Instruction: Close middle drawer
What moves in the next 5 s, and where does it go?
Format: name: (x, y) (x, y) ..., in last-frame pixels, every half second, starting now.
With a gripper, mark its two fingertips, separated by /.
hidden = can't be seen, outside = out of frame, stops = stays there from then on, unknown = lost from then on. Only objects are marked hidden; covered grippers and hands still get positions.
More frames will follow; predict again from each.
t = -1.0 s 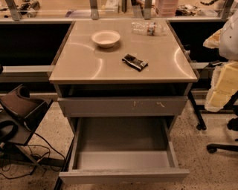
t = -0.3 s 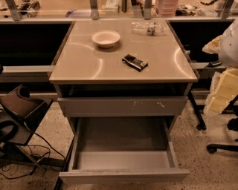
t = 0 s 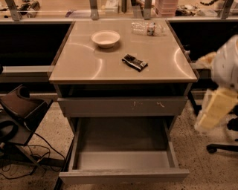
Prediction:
grey middle drawer: (123, 150) (123, 150) (123, 150) (123, 150) (123, 150) (123, 150) (123, 150) (123, 149) (123, 145) (123, 138) (123, 131)
robot gripper: (196, 63)/(200, 129) (185, 93)/(182, 160) (177, 129)/(168, 189) (179, 143)/(171, 189) (174, 149)/(165, 189) (165, 167)/(156, 189) (162, 184)/(154, 189) (159, 183)/(151, 189) (158, 174)/(148, 189) (157, 162)/(146, 189) (155, 154)/(144, 185)

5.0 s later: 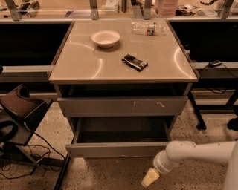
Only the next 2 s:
grey middle drawer: (123, 131) (123, 128) (123, 125) (123, 123) (123, 120)
robot gripper: (155, 154)/(144, 185) (151, 149)/(140, 178) (149, 145)/(138, 175) (148, 141)/(137, 169) (147, 137)/(135, 165)

